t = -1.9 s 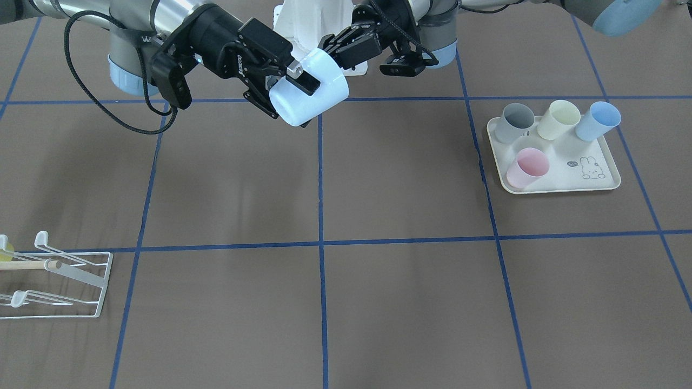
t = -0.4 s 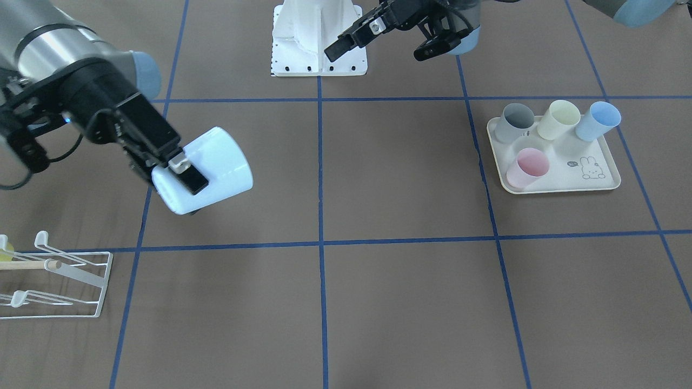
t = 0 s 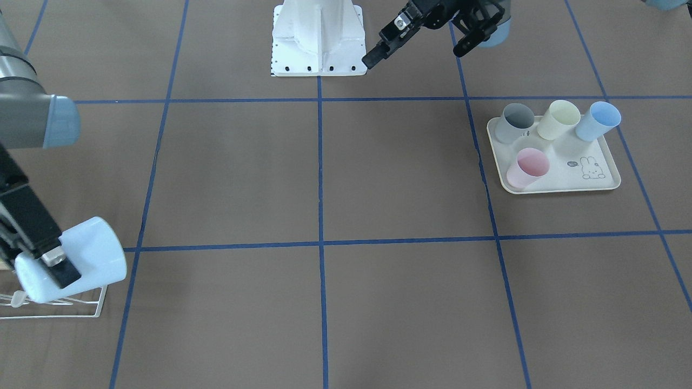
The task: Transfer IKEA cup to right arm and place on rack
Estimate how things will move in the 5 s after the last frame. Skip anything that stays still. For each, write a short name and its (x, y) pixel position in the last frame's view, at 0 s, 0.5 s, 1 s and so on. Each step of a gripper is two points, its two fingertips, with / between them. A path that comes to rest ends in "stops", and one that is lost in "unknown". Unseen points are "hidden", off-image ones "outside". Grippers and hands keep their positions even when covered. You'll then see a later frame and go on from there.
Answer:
robot's left gripper: (366, 65)/(381, 41) (412, 79)/(411, 53) (452, 82)/(442, 61) (468, 82)/(457, 61) (469, 85)/(458, 65) (470, 85)/(459, 65) (469, 85)/(457, 65) (468, 84)/(457, 64) (468, 83)/(457, 63) (480, 84)/(466, 64) (535, 95)/(508, 80)
robot's right gripper: (71, 285)/(59, 296) outside outside outside outside outside outside outside outside outside outside

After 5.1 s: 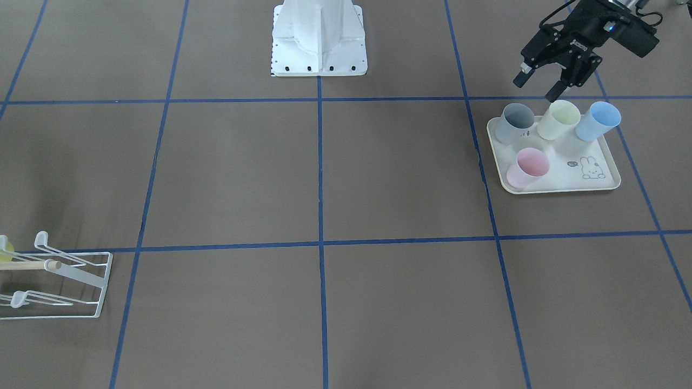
pink cup: (528, 168) (528, 168) (528, 168) (528, 168) (528, 168) (526, 168) (533, 164) (549, 164) (552, 174) (512, 184) (467, 177)
robot's left gripper: (546, 99)/(516, 85) (576, 120)/(538, 110) (575, 159)/(537, 151) (568, 172)/(538, 165) (565, 174)/(536, 167) (552, 173)/(534, 169) (543, 169)/(542, 169) (571, 161)/(569, 161) (580, 173)/(579, 173) (529, 183)/(529, 184) (477, 170)/(477, 171)
robot's right gripper: outside outside outside (15, 153)/outside (16, 153)/outside (16, 153)/outside (17, 151)/outside (19, 149)/outside (43, 142)/outside (121, 136)/(85, 165) (185, 116)/(164, 149)

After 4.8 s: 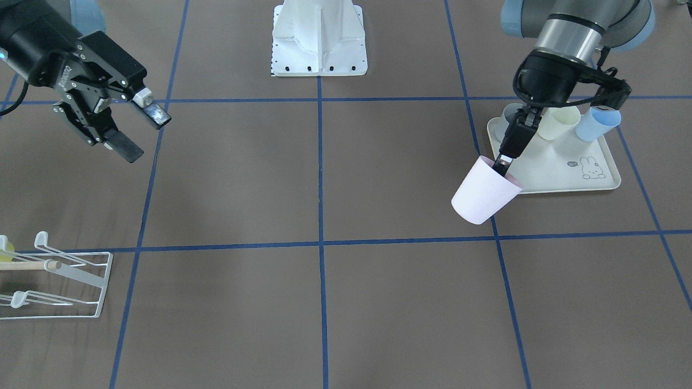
pink cup: (486, 190) (428, 150) (386, 117) (365, 112) (344, 108) (330, 107) (320, 106) (317, 104) (316, 102) (309, 104) (300, 108)
robot's left gripper: (494, 178)/(494, 179) (432, 144)/(432, 144) (379, 112)/(380, 112) (375, 120)/(376, 121) (342, 107)/(343, 107) (326, 102)/(327, 102) (318, 102)/(319, 102) (316, 99)/(317, 99) (316, 97)/(317, 98) (315, 96)/(315, 96) (309, 87)/(322, 87)
robot's right gripper: (168, 126)/(142, 157) (219, 95)/(206, 132) (259, 70)/(254, 111) (285, 75)/(280, 115) (301, 101)/(292, 137) (306, 104)/(297, 138) (314, 100)/(304, 133) (320, 94)/(311, 129) (320, 96)/(311, 131) (322, 104)/(314, 131) (322, 106)/(314, 131)

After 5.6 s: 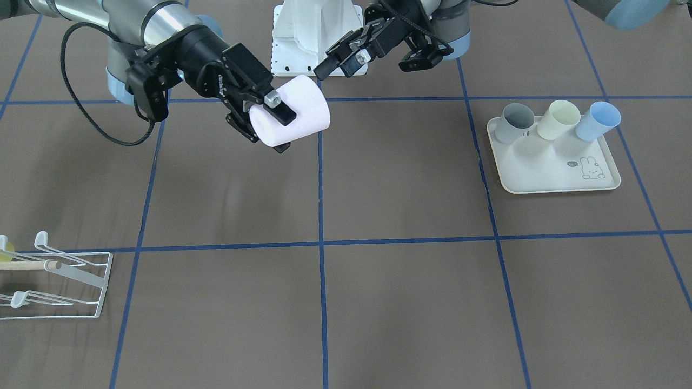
pink cup: (290, 111) (176, 159) (63, 207) (14, 224) (1, 226) (2, 230) (4, 233) (6, 235) (7, 236) (7, 237) (13, 246)
robot's left gripper: (318, 77)/(342, 73) (372, 62)/(394, 45) (437, 63)/(450, 42) (478, 68)/(479, 47) stops
robot's right gripper: (289, 126)/(284, 151) (185, 189)/(171, 207) (47, 233)/(17, 242) outside outside outside outside outside outside outside (4, 245)/outside

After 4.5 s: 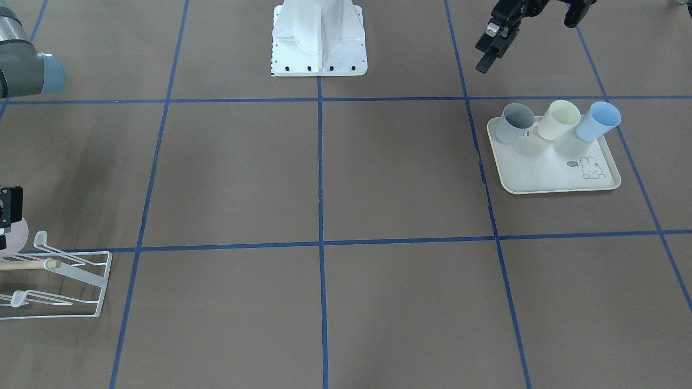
pink cup: (7, 237) (13, 247) (16, 252) stops
robot's left gripper: (480, 71)/(479, 51) (480, 71)/(479, 51) (508, 69)/(500, 51) (579, 60)/(555, 47) (620, 64)/(588, 51) (631, 77)/(598, 63) (646, 104)/(611, 92) (655, 124)/(622, 114) (656, 125)/(621, 114) (656, 124)/(621, 114) (645, 124)/(610, 112)
robot's right gripper: outside (4, 245)/outside (20, 223)/outside (23, 187)/outside (48, 158)/(0, 178) (89, 143)/(54, 166) (113, 141)/(80, 165) stops

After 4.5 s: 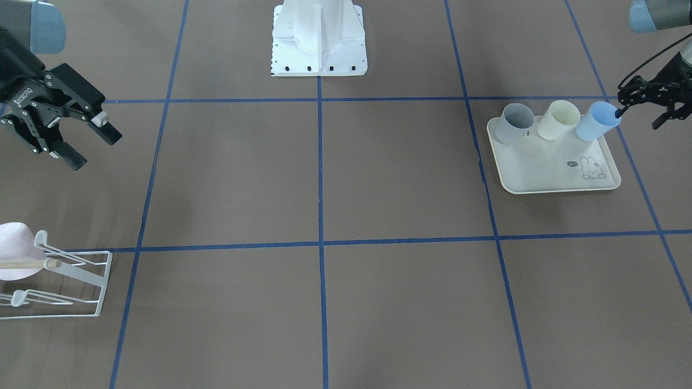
blue cup: (598, 121) (598, 121) (598, 121) (608, 123) (618, 125) (624, 132) (628, 142) (609, 151) (526, 152) (454, 151) (429, 142)
robot's left gripper: (655, 124)/(620, 114) (644, 124)/(610, 112) (629, 125)/(613, 119) (620, 127)/(613, 124) (623, 125)/(623, 125) (674, 137)/(673, 137) (680, 151)/(679, 151) (625, 146)/(625, 146) (518, 161)/(518, 161) (447, 143)/(448, 143) (408, 125)/(409, 125)
robot's right gripper: (117, 143)/(84, 166) (116, 143)/(83, 166) (117, 143)/(84, 166) (117, 143)/(84, 166) (118, 141)/(85, 165) (119, 141)/(86, 165) (116, 143)/(88, 163) (117, 141)/(92, 160) (122, 136)/(97, 157) (144, 130)/(126, 157) (210, 107)/(201, 139)

